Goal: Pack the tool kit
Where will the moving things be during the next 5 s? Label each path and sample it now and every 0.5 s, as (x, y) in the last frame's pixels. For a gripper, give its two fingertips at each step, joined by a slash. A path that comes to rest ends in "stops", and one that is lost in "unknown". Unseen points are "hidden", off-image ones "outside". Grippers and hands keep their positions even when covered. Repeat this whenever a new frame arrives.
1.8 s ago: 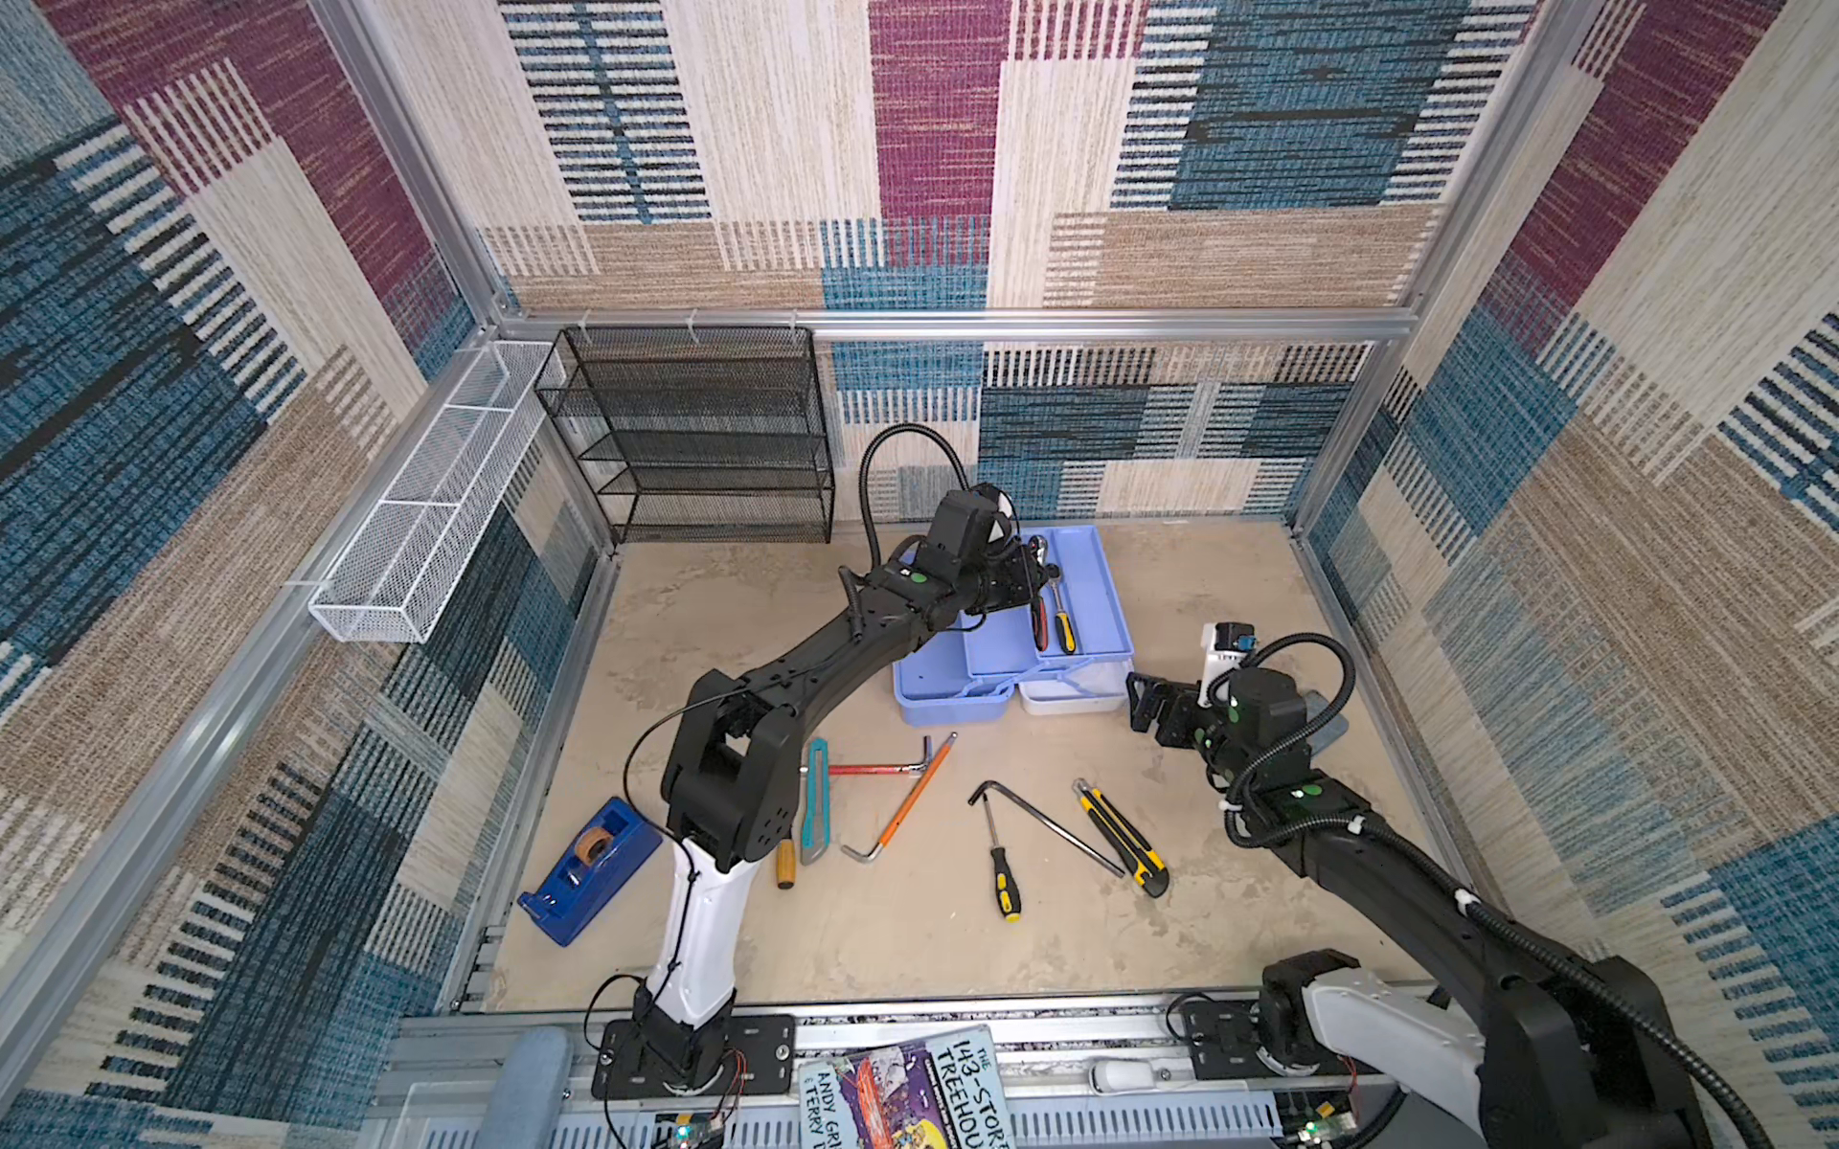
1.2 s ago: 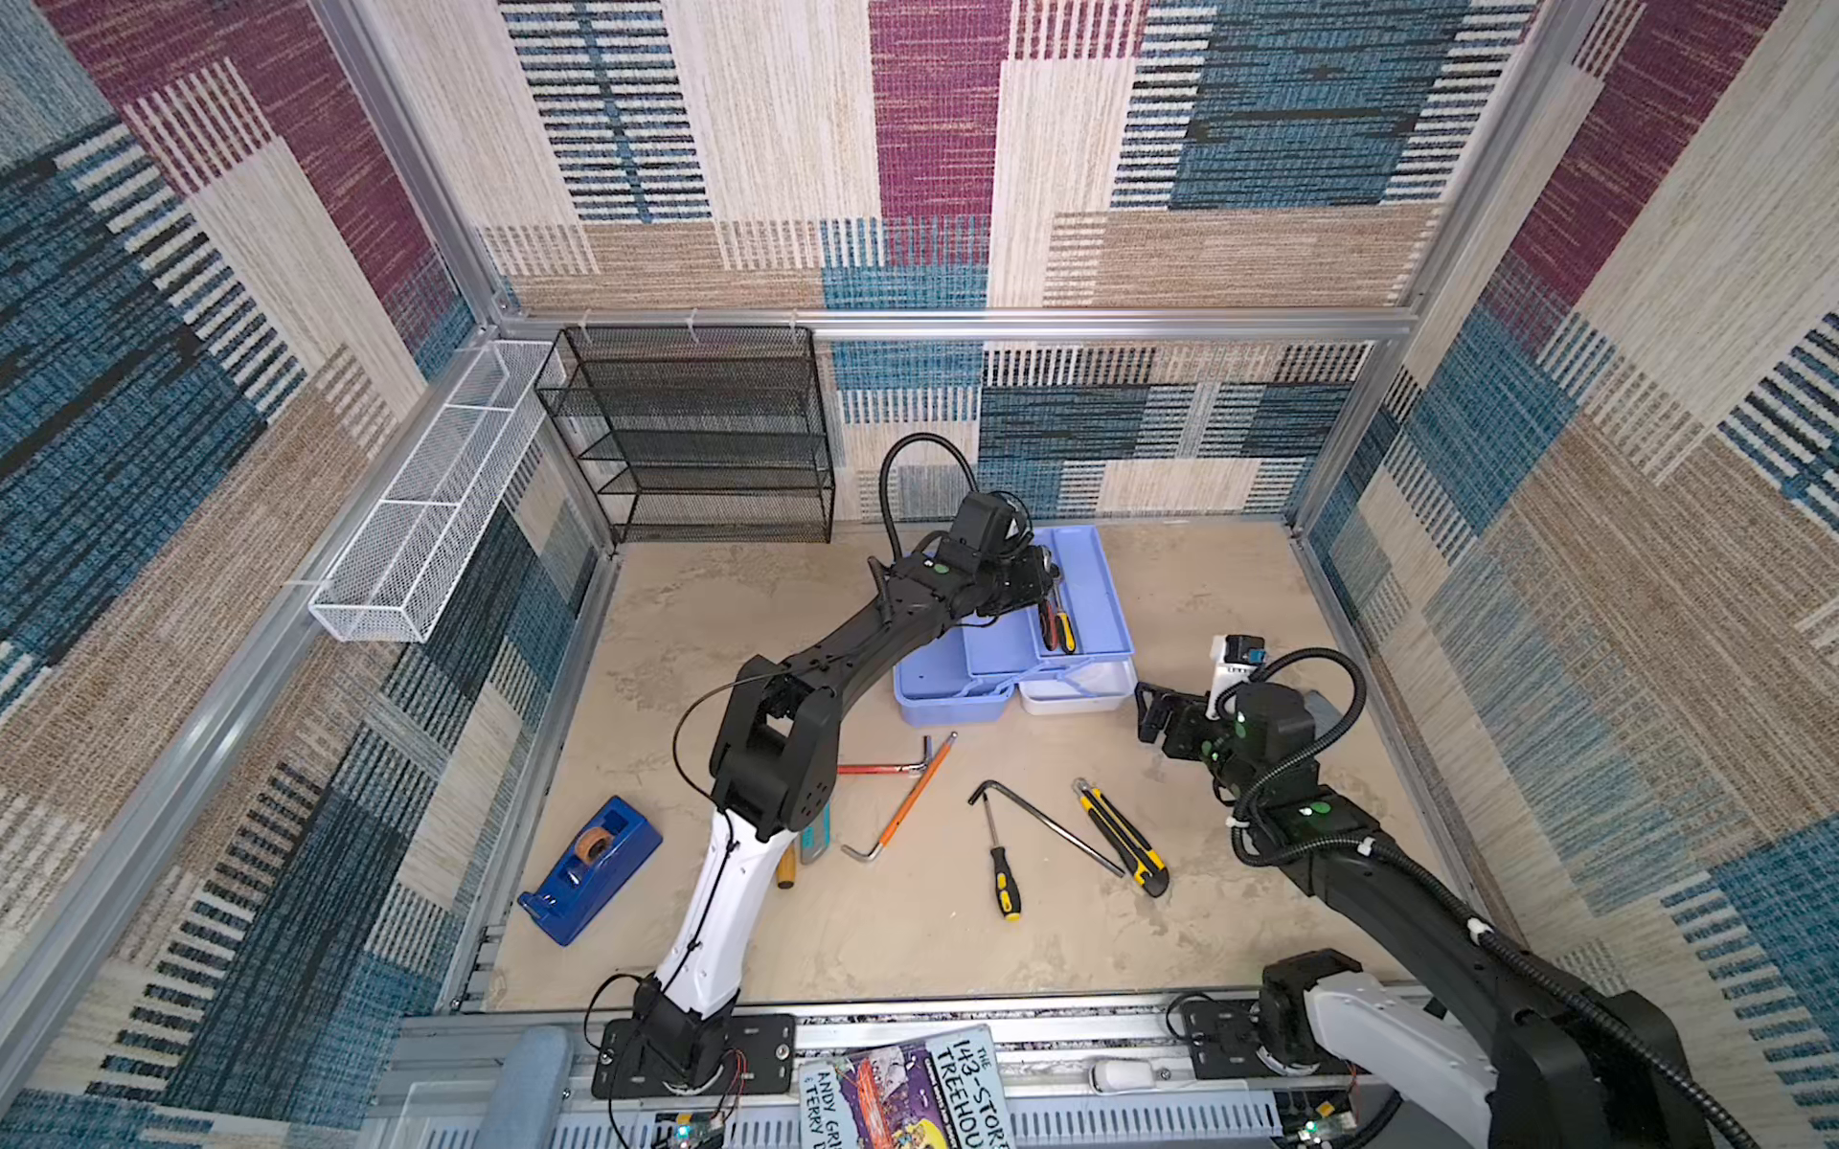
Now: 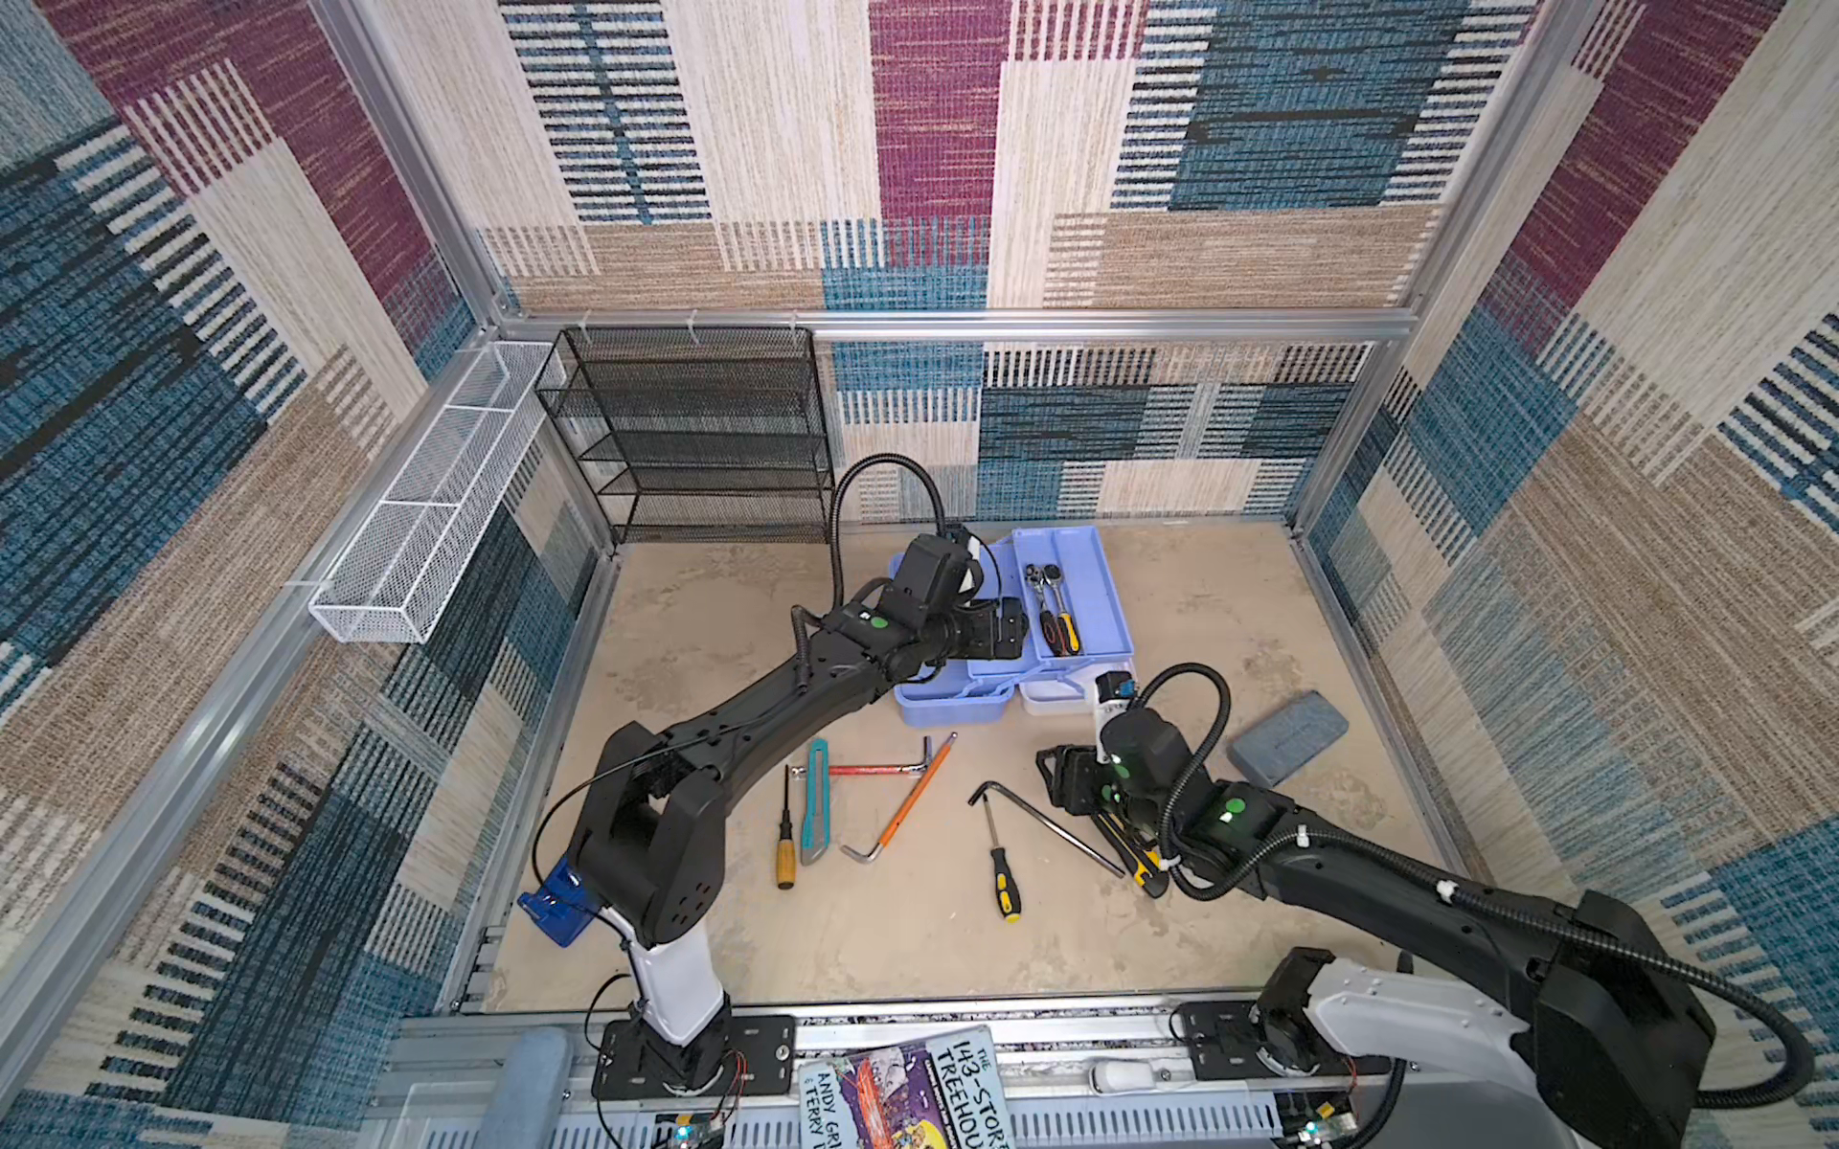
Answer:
black and yellow screwdriver: (1000, 859) (1000, 859) (1000, 859) (992, 863) (990, 861) (1002, 862) (1026, 850) (1042, 776) (1063, 694) (1083, 611) (1089, 593)
robot's left gripper: (958, 622)/(1026, 622) (856, 687)/(928, 687) (785, 737)/(859, 726) (756, 766)/(831, 752) (748, 767)/(824, 753) (744, 770)/(821, 755) (742, 776)/(818, 761) (739, 780)/(816, 765) stops
robot's right gripper: (1039, 756)/(1082, 755) (989, 814)/(1022, 811) (983, 821)/(1004, 818) (973, 824)/(984, 822) (971, 822)/(974, 821) (983, 824)/(986, 823) (1002, 805)/(1005, 804) (1030, 716)/(1034, 716) (1090, 601)/(1094, 601) (1086, 549)/(1089, 549) (1075, 552)/(1078, 551)

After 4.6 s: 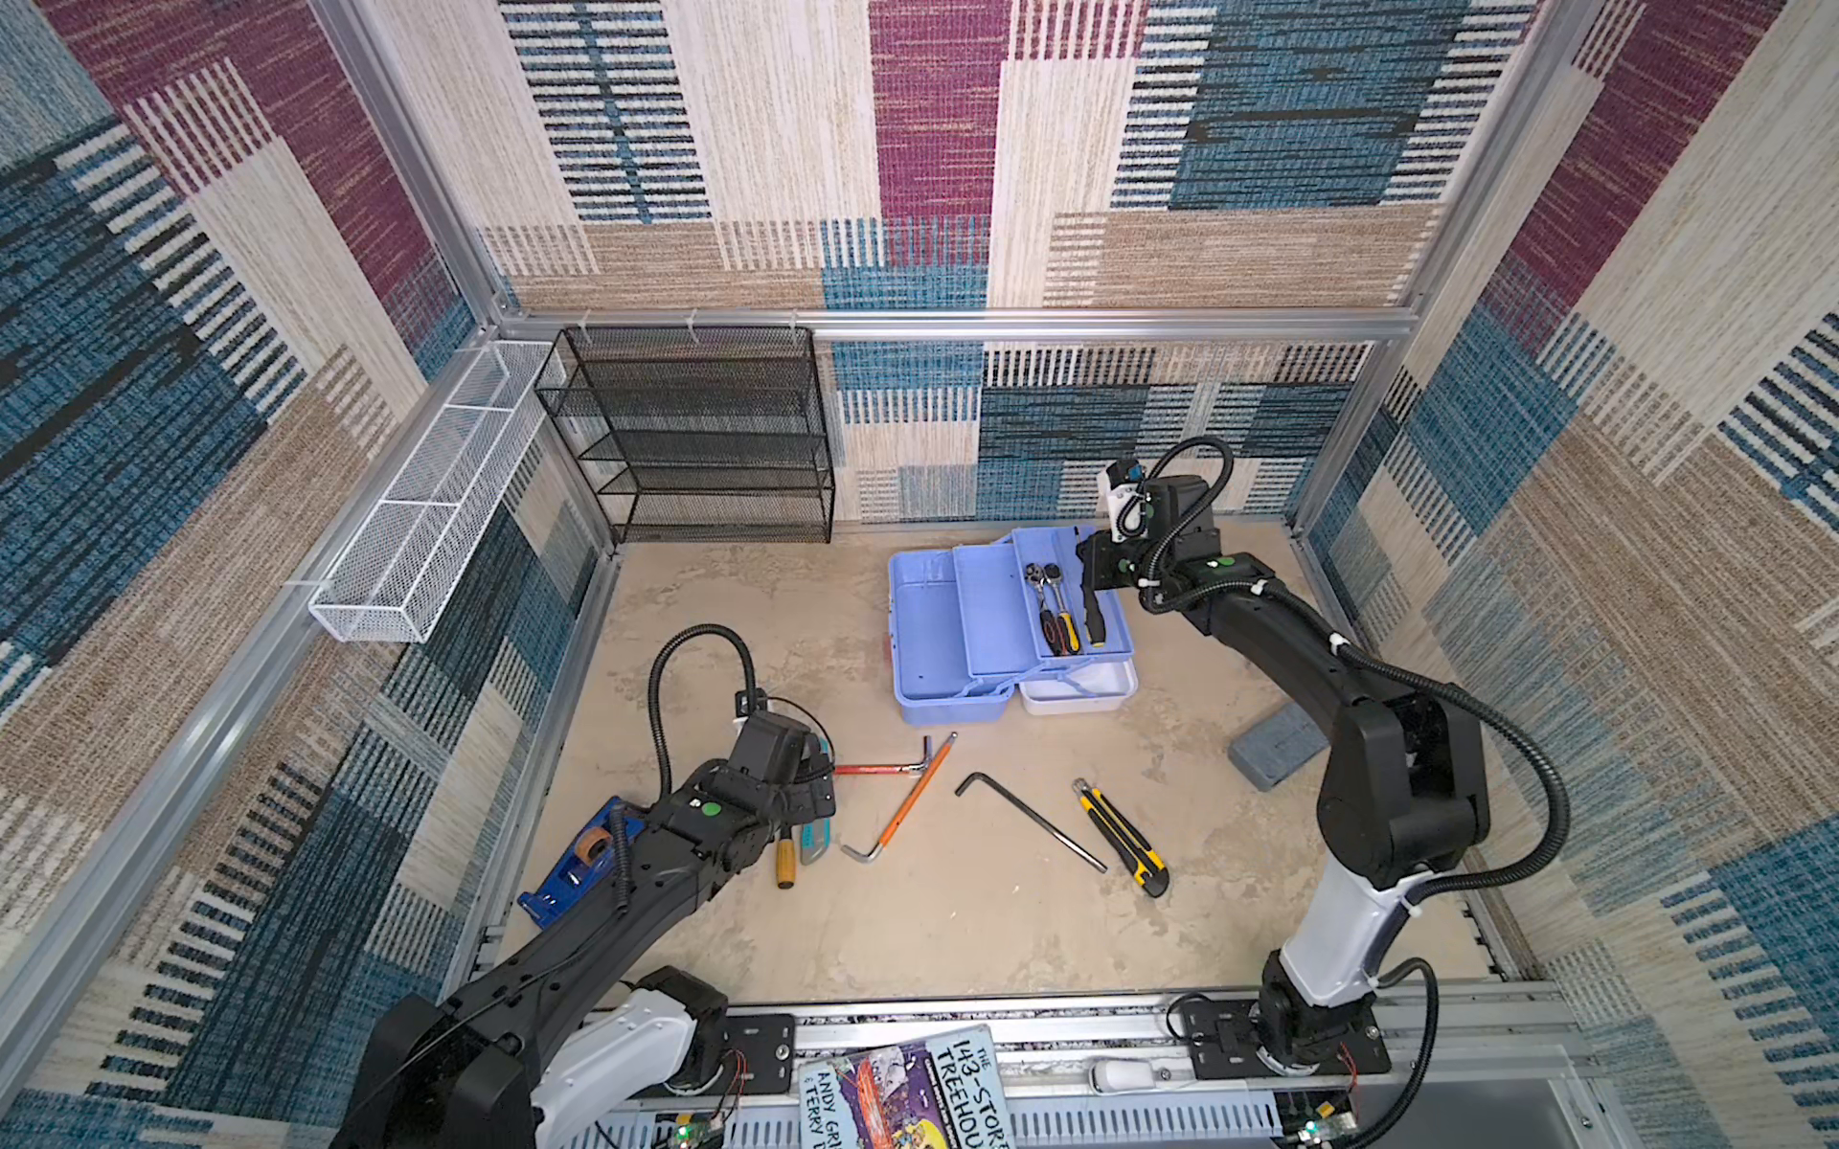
orange-handled screwdriver: (785, 830) (785, 830) (785, 830) (785, 830) (787, 828) (791, 824) (798, 801) (833, 742) (894, 683) (917, 665) (968, 638)
robot's left gripper: (740, 787)/(817, 774) (741, 792)/(817, 780) (756, 795)/(807, 787) (761, 804)/(791, 797) (774, 801)/(788, 798) (786, 791)/(789, 791) (784, 764)/(788, 763) (837, 673)/(840, 672) (896, 636)/(898, 636) (915, 627)/(918, 627) (918, 625)/(921, 624)
robot's right gripper: (1079, 547)/(1082, 547) (1077, 557)/(1080, 556) (1068, 557)/(1094, 555) (1078, 569)/(1121, 565) (1083, 580)/(1127, 575) (1082, 581)/(1127, 576) (1068, 606)/(1106, 599) (986, 698)/(1008, 682) (930, 712)/(948, 696) (905, 710)/(919, 697) (910, 701)/(915, 698)

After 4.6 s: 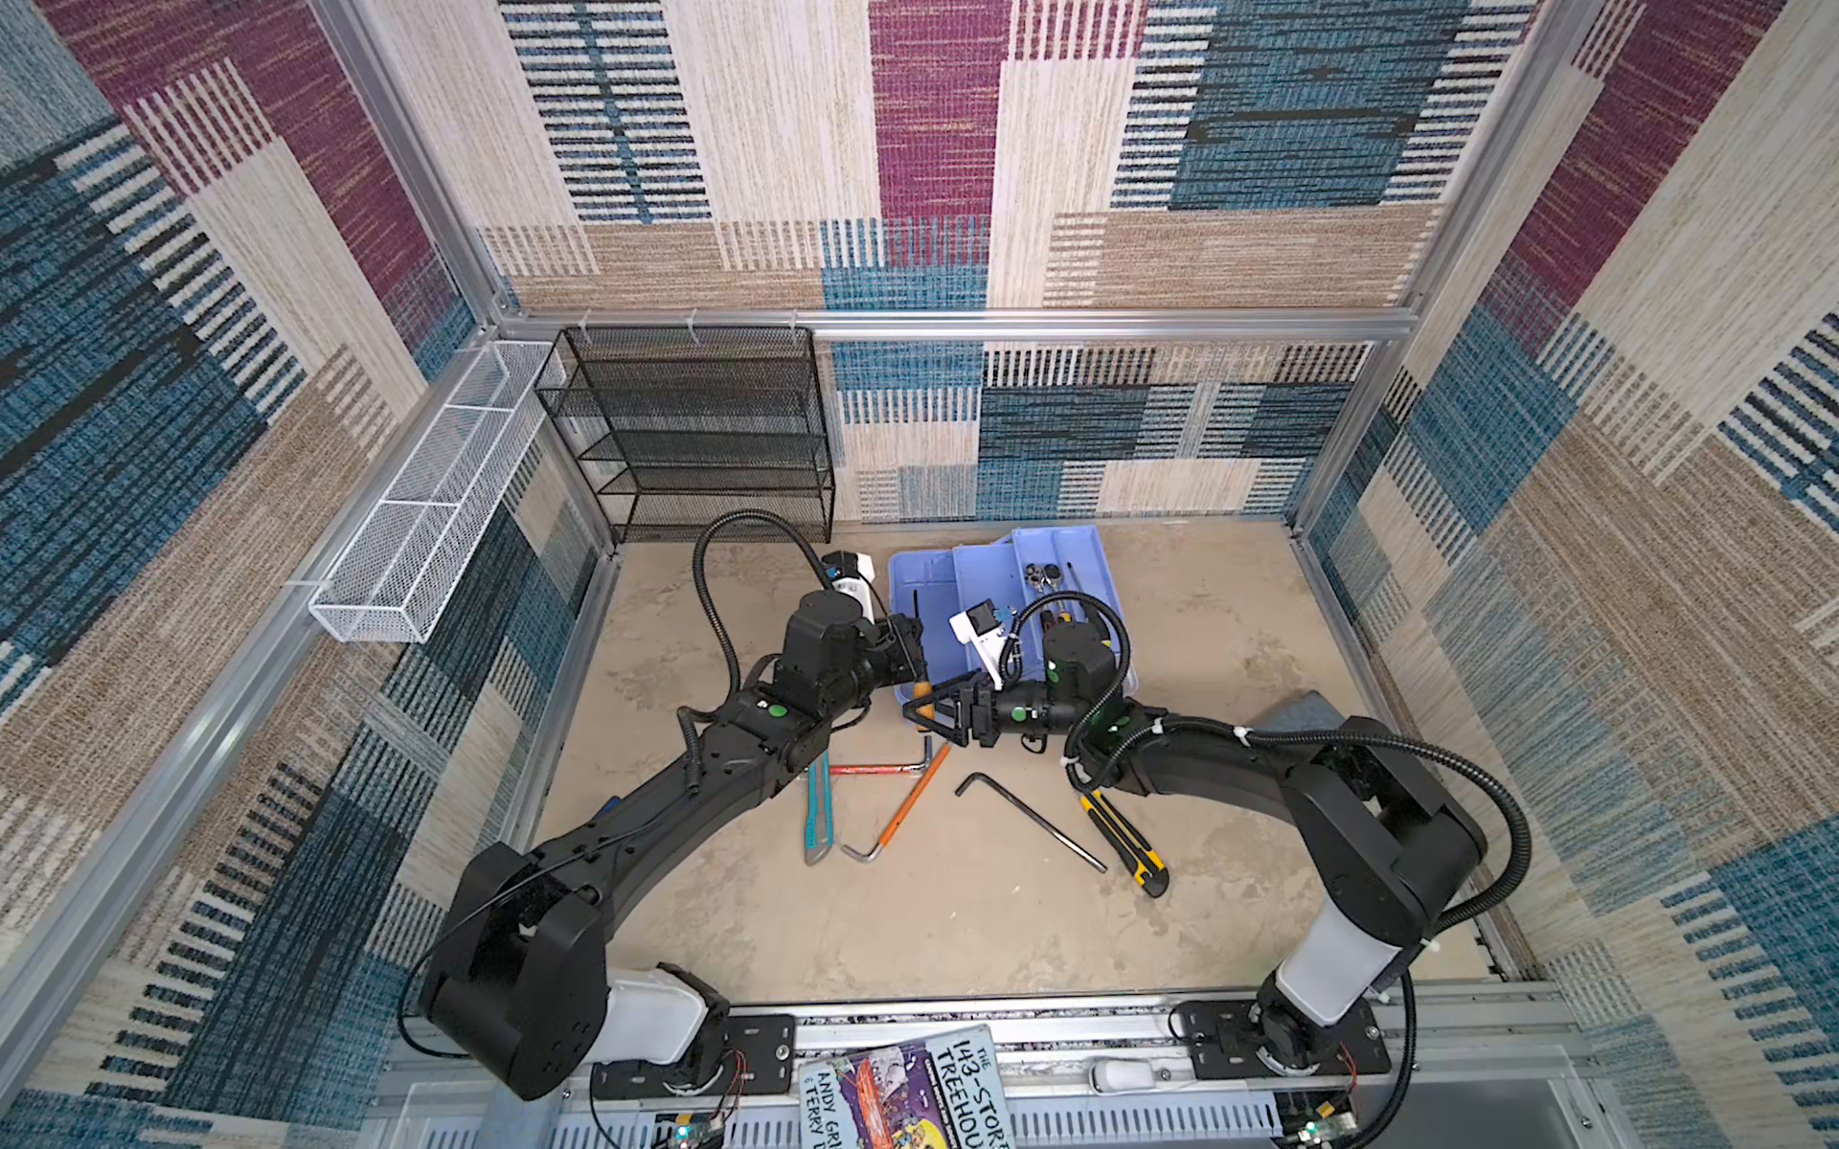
orange-handled screwdriver: (919, 664) (975, 634) (1031, 604) (1086, 574) (1096, 586) (1106, 597) stops
robot's left gripper: (916, 625)/(919, 624) (914, 626)/(926, 623) (852, 648)/(919, 635) (803, 703)/(874, 691) (782, 731)/(855, 718) (777, 739)/(850, 727) (779, 751)/(846, 742) (779, 784)/(839, 777) (791, 796)/(837, 791) (800, 798)/(836, 794) (812, 791)/(830, 789)
robot's right gripper: (904, 710)/(917, 698) (910, 701)/(915, 697) (957, 662)/(966, 658) (1071, 602)/(1084, 600) (1098, 599)/(1112, 596) (1098, 611)/(1120, 606) (1092, 610)/(1137, 601) (1106, 611)/(1166, 601) (1114, 619)/(1177, 610) (1121, 627)/(1190, 620) (1124, 625)/(1194, 619)

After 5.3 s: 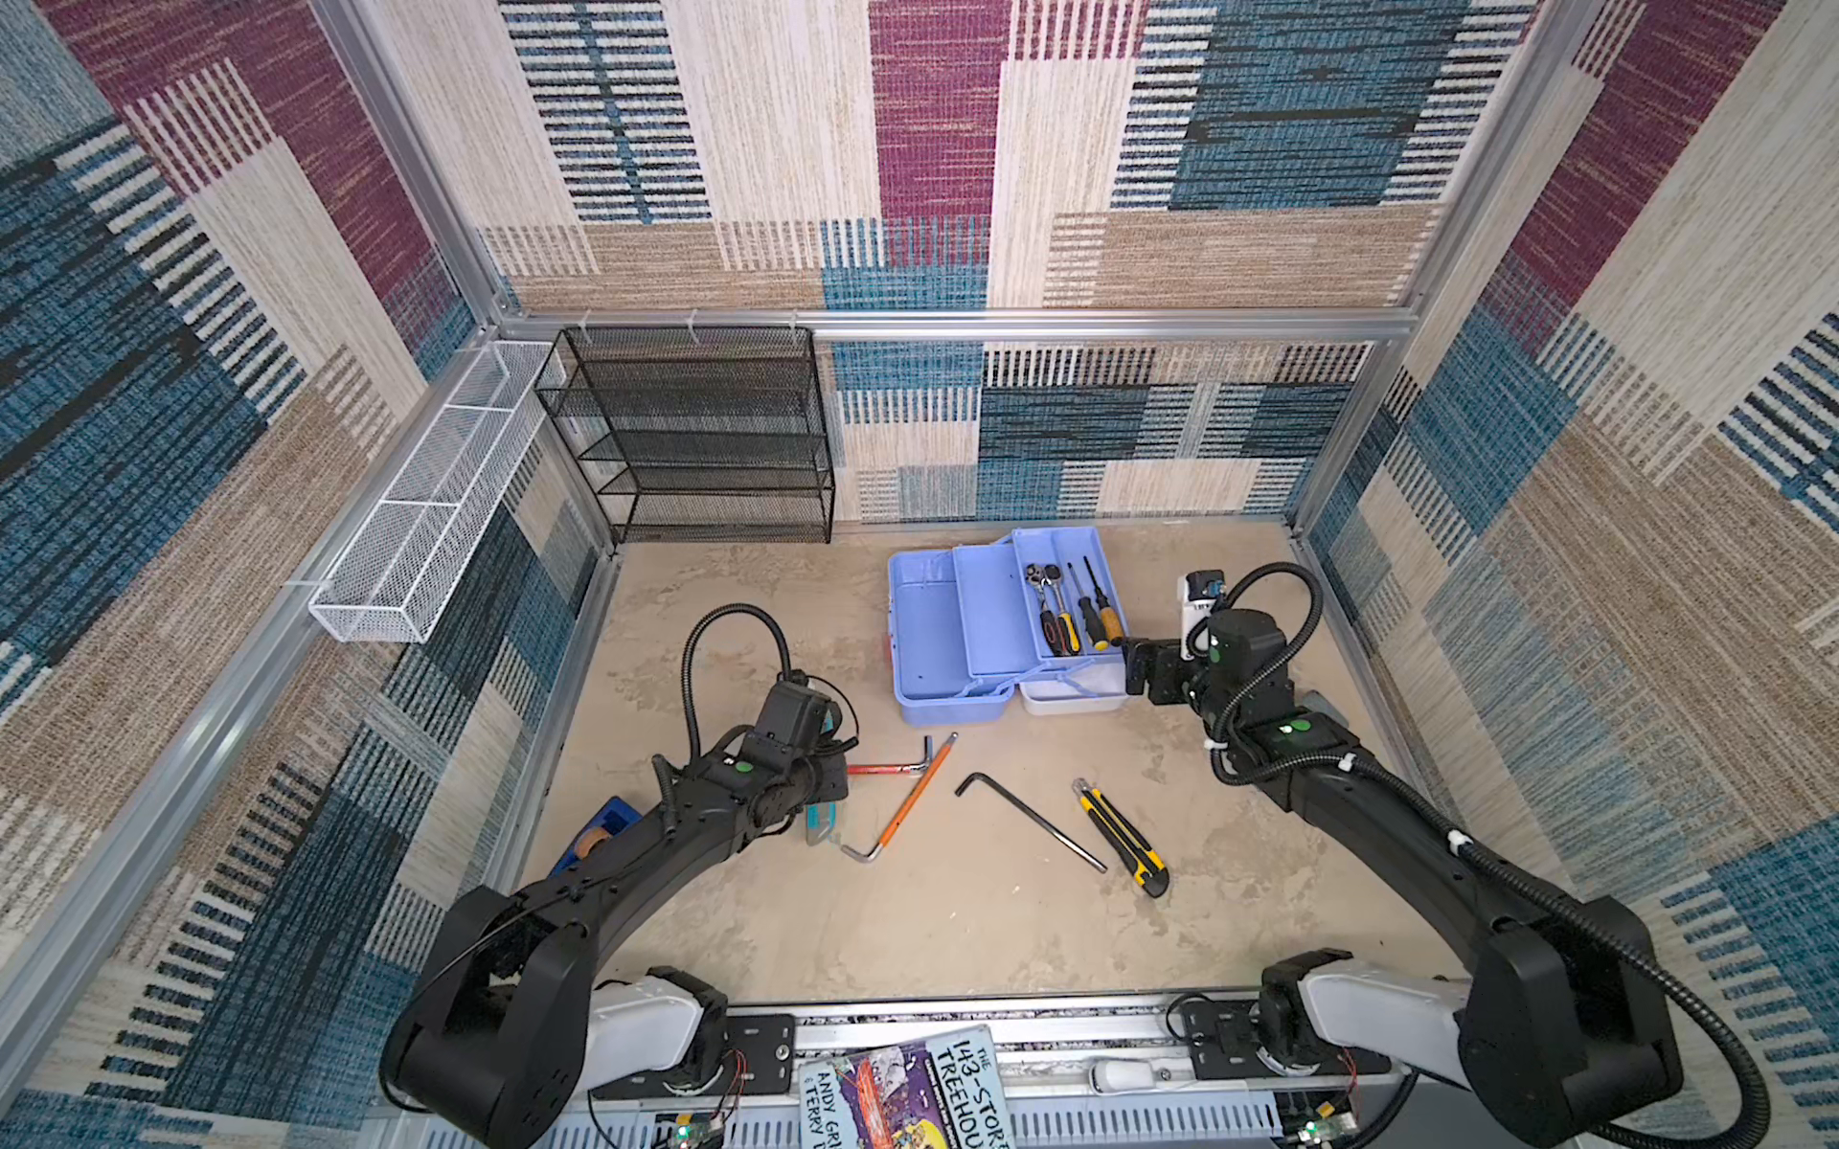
teal utility knife: (822, 778) (905, 652) (984, 611) (1006, 607) (1017, 609) stops
robot's left gripper: (814, 767)/(835, 764) (902, 642)/(923, 640) (984, 601)/(1002, 596) (1000, 607)/(1017, 600) (1001, 605)/(1036, 589) (994, 605)/(1035, 586) (976, 620)/(1018, 602) (955, 653)/(998, 641) (927, 686)/(972, 675) (905, 710)/(948, 698) (892, 729)/(934, 716)
robot's right gripper: (1125, 642)/(1195, 638) (1131, 682)/(1190, 688) (1121, 701)/(1176, 711) (1118, 705)/(1170, 717) (1104, 716)/(1154, 728) (1086, 767)/(1138, 781) (1082, 807)/(1130, 819) (1072, 823)/(1118, 830) (1077, 826)/(1114, 828) (1083, 823)/(1107, 825) (1063, 804)/(1098, 806)

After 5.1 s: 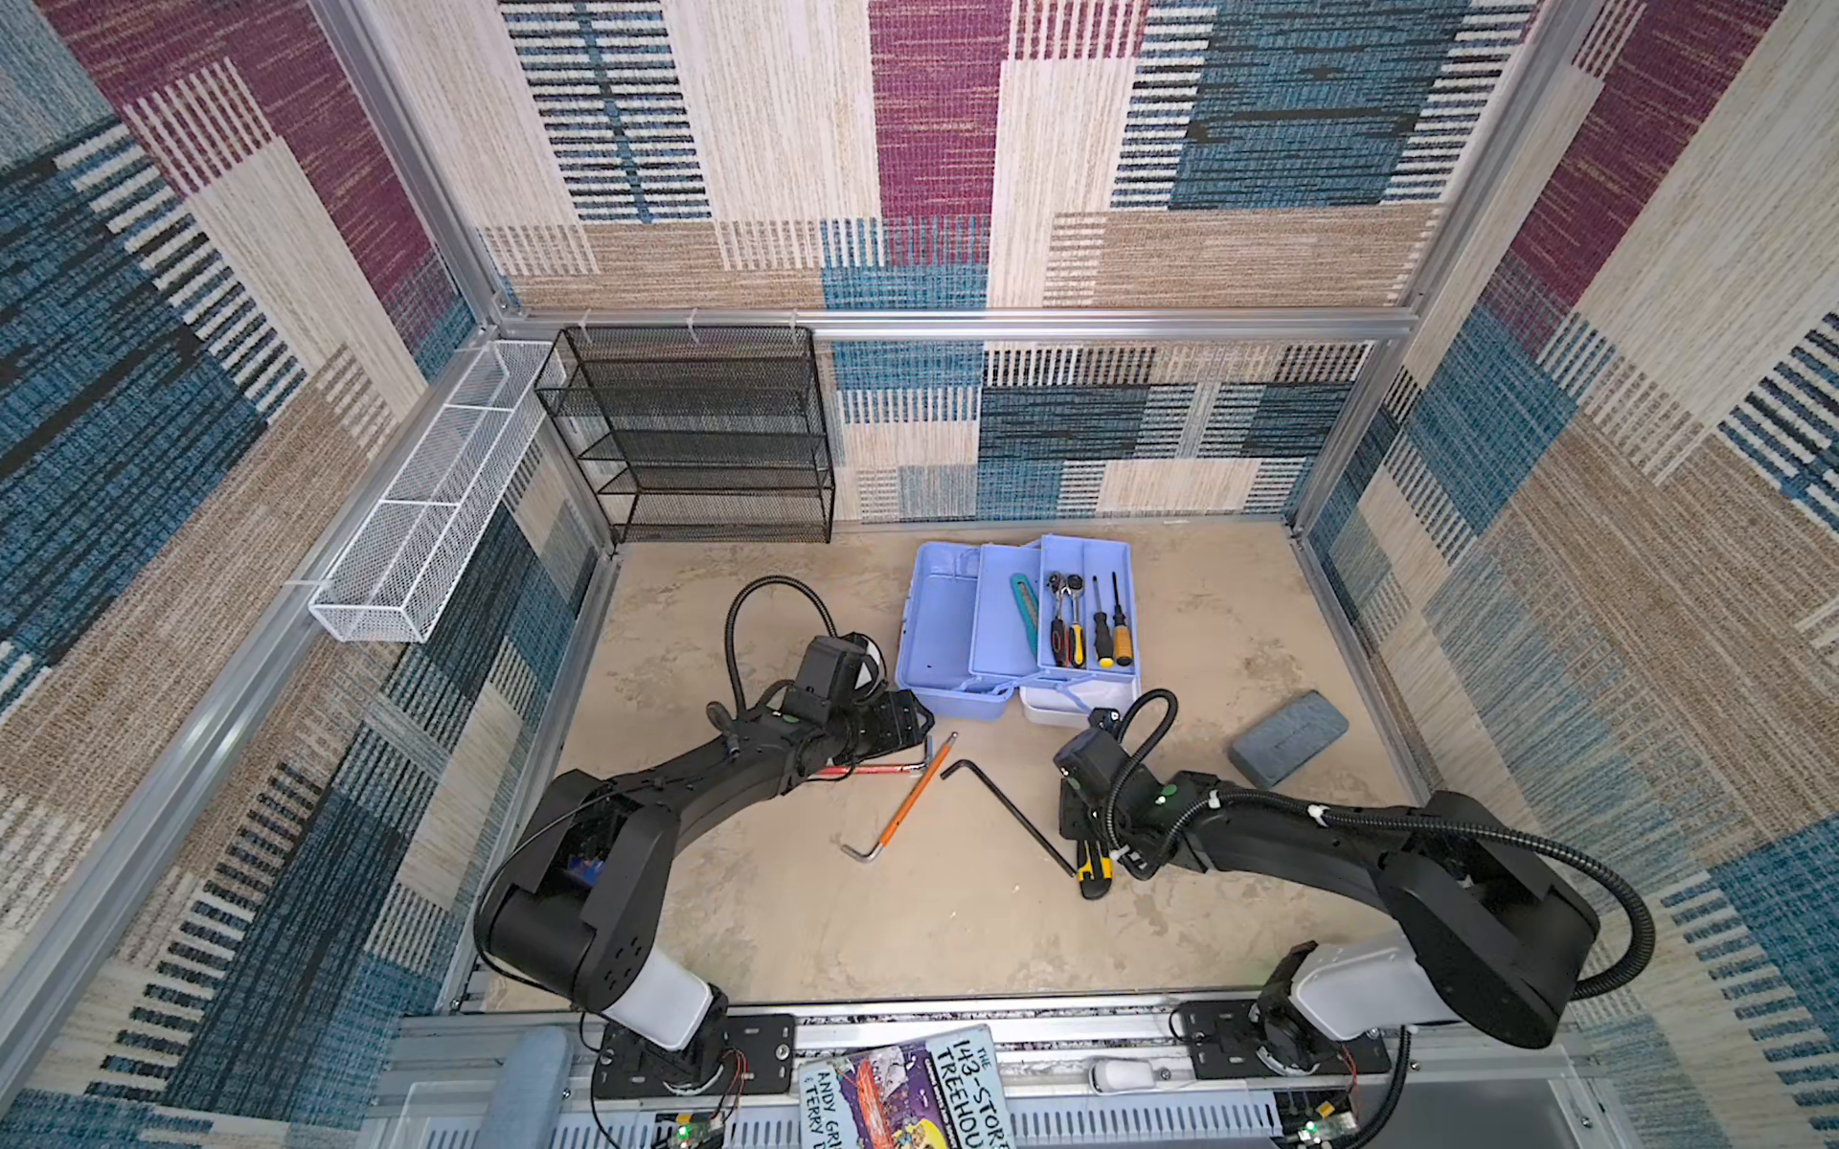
red-handled ratchet: (1057, 620) (1057, 620) (1057, 620) (1057, 620) (1057, 620) (1057, 620) (1057, 620) (1057, 620) (1068, 619) (1082, 617) (1095, 615)
yellow and black utility knife: (1089, 836) (1087, 836) (1082, 814) (1064, 742) (1027, 645) (1001, 610) (998, 614) (995, 617) (1006, 621) (1020, 626) (1034, 631)
robot's left gripper: (890, 734)/(933, 720) (881, 744)/(925, 733) (871, 748)/(916, 737) (858, 739)/(907, 728) (858, 722)/(907, 709) (857, 716)/(907, 702) (865, 681)/(913, 668) (879, 661)/(919, 652) (910, 667)/(930, 662) (948, 690)/(968, 687) (938, 694)/(978, 686)
robot's right gripper: (1063, 806)/(1099, 807) (1071, 818)/(1096, 818) (1071, 810)/(1094, 810) (1038, 722)/(1061, 720) (1016, 601)/(1038, 600) (986, 583)/(1006, 582) (987, 588)/(1008, 588) (977, 581)/(1017, 581) (984, 586)/(1025, 585) (1006, 592)/(1051, 589) (1040, 657)/(1084, 646)

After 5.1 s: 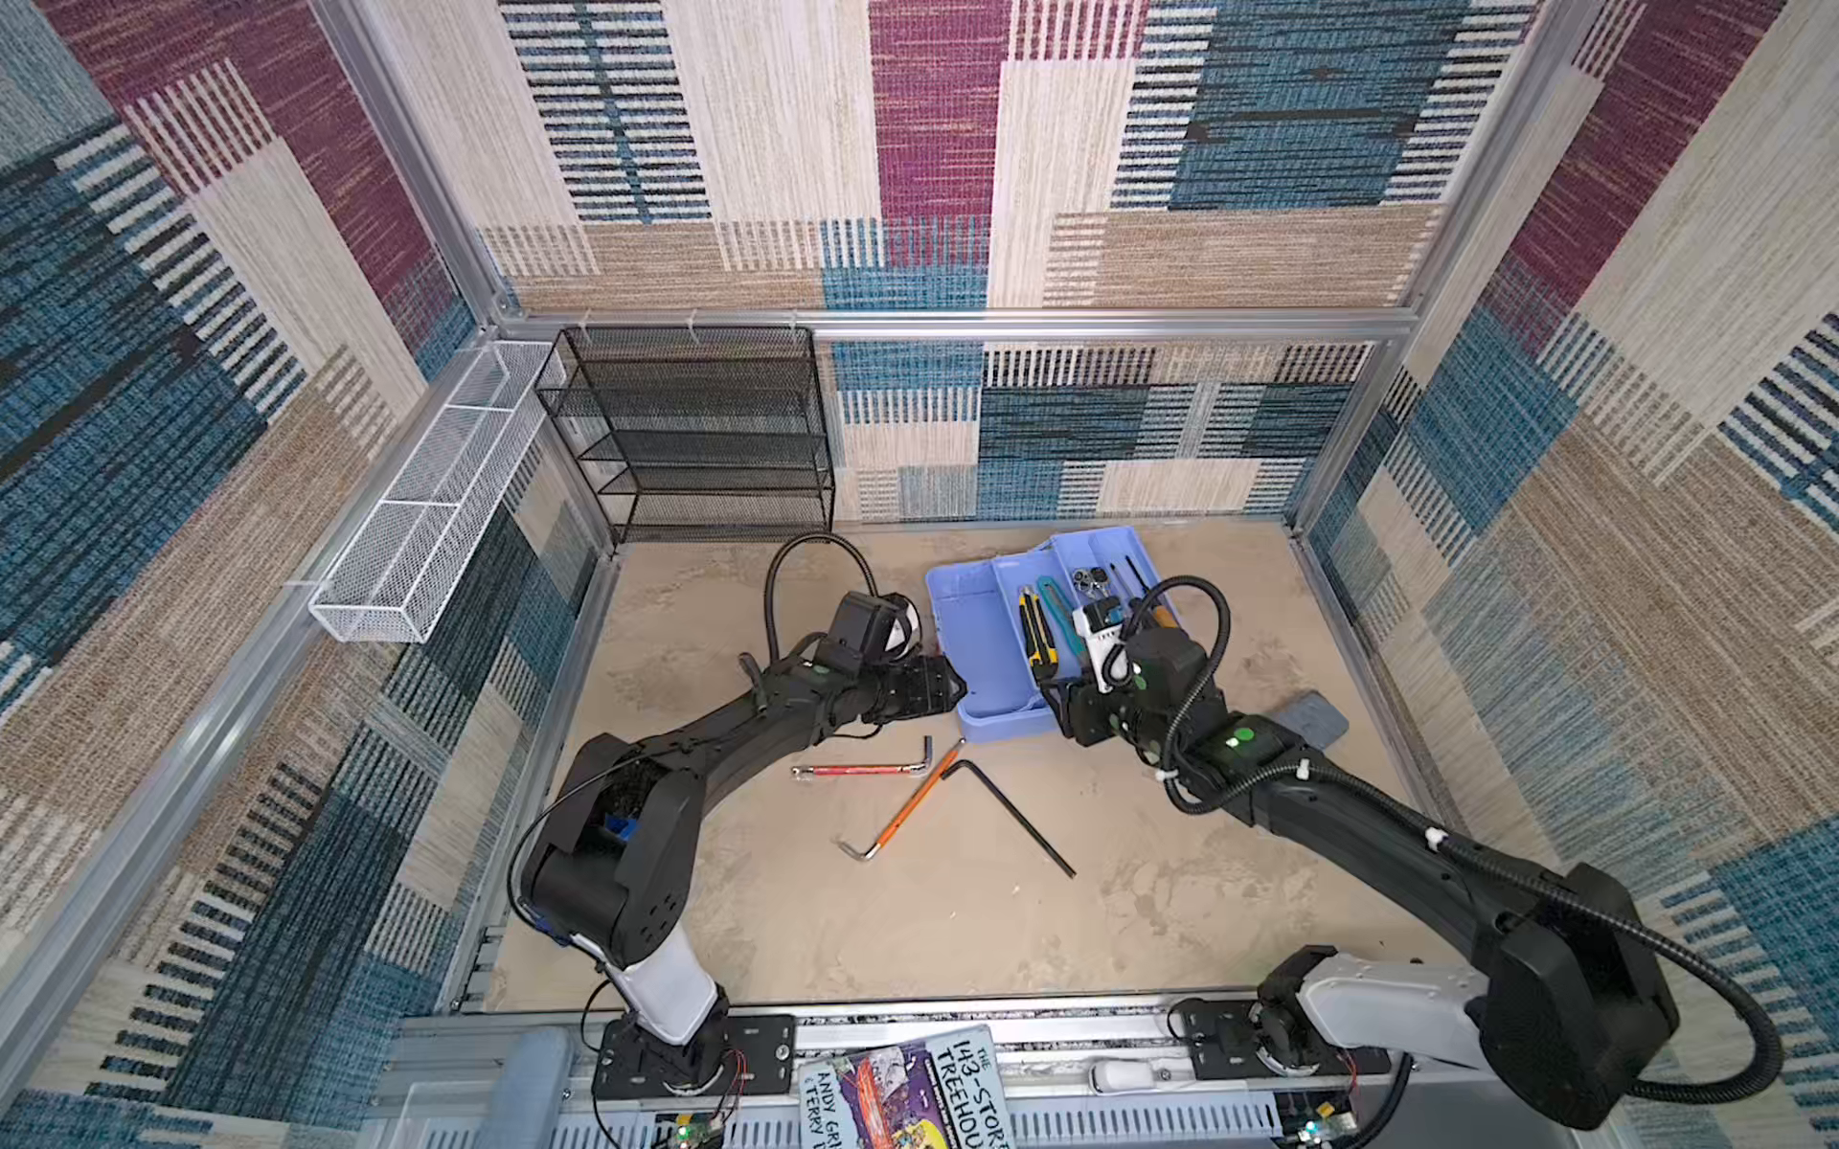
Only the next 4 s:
black hex key: (1011, 813) (1011, 813) (1011, 813) (1011, 812) (1009, 806) (1007, 801) (1001, 749) (988, 667) (988, 642)
robot's left gripper: (922, 698)/(966, 690) (850, 745)/(912, 732) (828, 764)/(891, 750) (821, 769)/(885, 755) (819, 767)/(883, 753) (817, 770)/(880, 757) (818, 771)/(879, 762) (831, 781)/(890, 777) (835, 787)/(894, 786)
robot's right gripper: (1041, 687)/(1081, 673) (1005, 809)/(1032, 789) (996, 816)/(1018, 799) (1002, 816)/(1017, 804) (1003, 813)/(1007, 809) (1002, 801)/(1006, 799) (1002, 752)/(1006, 749) (986, 636)/(991, 635) (984, 627)/(988, 627)

